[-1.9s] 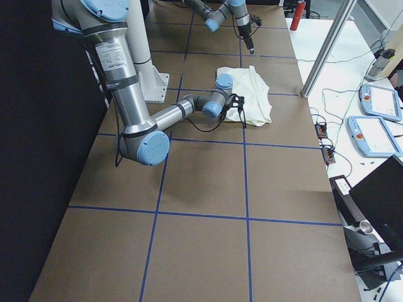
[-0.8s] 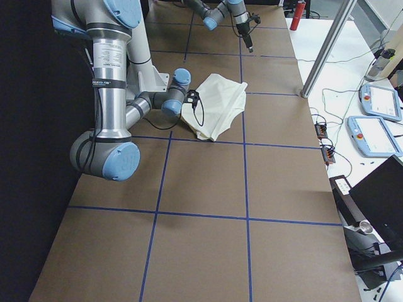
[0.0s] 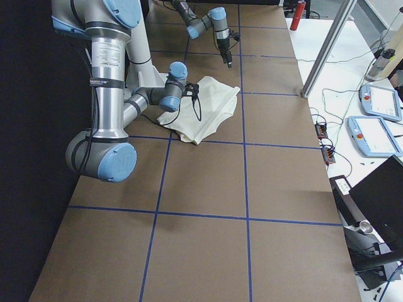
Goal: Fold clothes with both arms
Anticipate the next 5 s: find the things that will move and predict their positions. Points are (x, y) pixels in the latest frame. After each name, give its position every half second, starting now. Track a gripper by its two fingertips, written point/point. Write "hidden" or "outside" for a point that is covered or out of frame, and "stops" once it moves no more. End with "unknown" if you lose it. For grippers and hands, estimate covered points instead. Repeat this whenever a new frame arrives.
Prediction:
cream white garment: (202, 109) (202, 109) (202, 109) (202, 109) (202, 109) (203, 109) (211, 105) (221, 100) (231, 95) stops
robot's left gripper: (225, 64)/(229, 68) (206, 75)/(211, 78) (203, 76)/(208, 80) (202, 78)/(206, 81) (203, 79)/(205, 81) (206, 79)/(206, 79) (222, 71)/(222, 71) (245, 71)/(245, 71) (259, 77)/(259, 78) (262, 79)/(262, 79) (266, 71)/(269, 75)
robot's right gripper: (180, 96)/(177, 108) (200, 89)/(197, 104) (202, 88)/(198, 103) (202, 88)/(198, 103) (202, 89)/(199, 104) (202, 89)/(199, 104) (203, 90)/(199, 105) (203, 90)/(199, 105) (203, 91)/(200, 106) stops

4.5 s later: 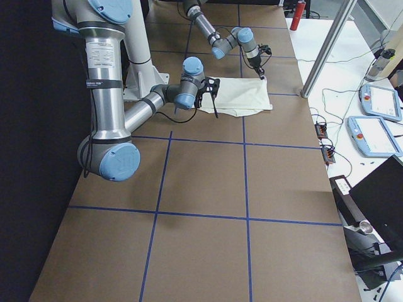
robot's left gripper: (262, 79)/(262, 79) (266, 71)/(269, 75) (255, 61)/(260, 65) (241, 49)/(245, 53) (231, 47)/(234, 51) (230, 48)/(233, 52) (229, 49)/(232, 54) (228, 50)/(231, 55) stops
robot's right gripper: (204, 91)/(200, 106) (206, 91)/(202, 106) (206, 95)/(202, 109) (199, 95)/(197, 106) (193, 97)/(192, 107) (193, 101)/(193, 110) (195, 103)/(194, 112) (197, 105)/(196, 114) (199, 108)/(198, 116) (201, 113)/(200, 121) (206, 102)/(205, 111)

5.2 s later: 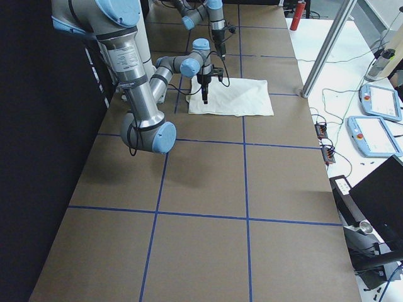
robot's left gripper: (220, 56)/(224, 61) (201, 69)/(206, 73) (194, 73)/(199, 79) (195, 73)/(199, 78) (195, 74)/(199, 78) (195, 74)/(199, 79) (196, 76)/(199, 80) (197, 78)/(198, 78) (196, 75)/(196, 75) (195, 71)/(195, 72) (194, 72)/(195, 72)
robot's right gripper: (206, 94)/(206, 104) (207, 85)/(207, 96) (208, 84)/(207, 96) (208, 85)/(207, 96) (208, 86)/(207, 97) (208, 86)/(207, 98) (208, 87)/(207, 98) (208, 87)/(207, 98) (207, 86)/(207, 97) (201, 85)/(197, 96) (197, 93)/(189, 102)

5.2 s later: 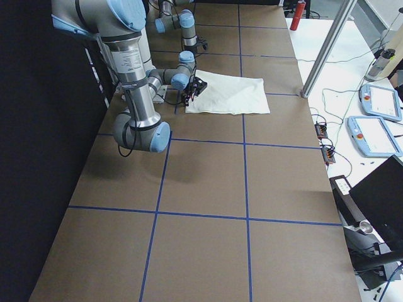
robot's left gripper: (194, 72)/(194, 72) (194, 72)/(194, 72) (194, 72)/(194, 72) (194, 72)/(194, 72) (194, 72)/(194, 72) (193, 71)/(193, 72) (182, 69)/(182, 69) (178, 64)/(178, 65) (198, 59)/(198, 59) (227, 64)/(227, 64) (239, 64)/(239, 64)
robot's right gripper: (197, 97)/(188, 105) (195, 100)/(186, 108) (195, 100)/(186, 108) (194, 100)/(187, 106) (191, 102)/(191, 103) (191, 100)/(191, 100) (181, 94)/(180, 94) (185, 89)/(185, 89) (206, 87)/(206, 87) (230, 89)/(230, 90) (237, 94)/(236, 94)

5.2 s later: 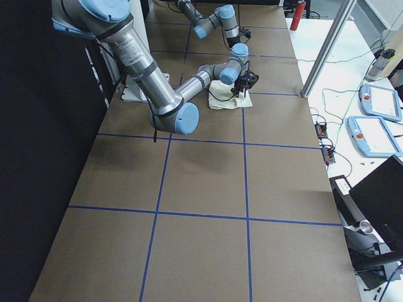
robot's left gripper: (240, 65)/(240, 66) (246, 63)/(248, 67) (242, 64)/(245, 67) (233, 70)/(237, 70) (223, 75)/(225, 75) (211, 75)/(213, 75) (201, 78)/(202, 79) (208, 69)/(208, 71) (222, 55)/(221, 58) (228, 49)/(226, 53) (228, 49)/(227, 53)
robot's right gripper: (241, 93)/(238, 97) (253, 87)/(245, 98) (254, 84)/(247, 96) (255, 85)/(248, 96) (255, 85)/(248, 96) (256, 84)/(249, 96) (256, 83)/(249, 94) (255, 83)/(248, 95) (243, 86)/(237, 97) (232, 93)/(228, 103) (235, 96)/(233, 106)

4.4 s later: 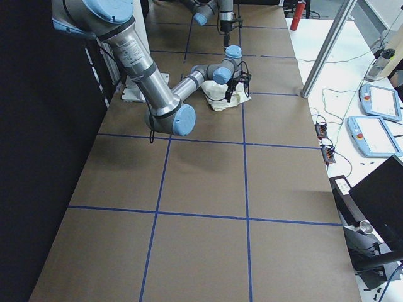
robot's left gripper: (227, 50)/(226, 53) (228, 49)/(227, 53) (228, 49)/(227, 53) (231, 46)/(230, 49) (246, 25)/(244, 29) outside/(251, 0) outside outside outside outside outside
robot's right gripper: (234, 91)/(229, 101) (234, 96)/(231, 106) (244, 96)/(242, 105) (255, 98)/(253, 107) (267, 106)/(267, 118) (265, 138)/(269, 154) (248, 171)/(255, 191) (238, 182)/(245, 204) (232, 188)/(237, 210) (229, 191)/(233, 213) (228, 192)/(231, 214)

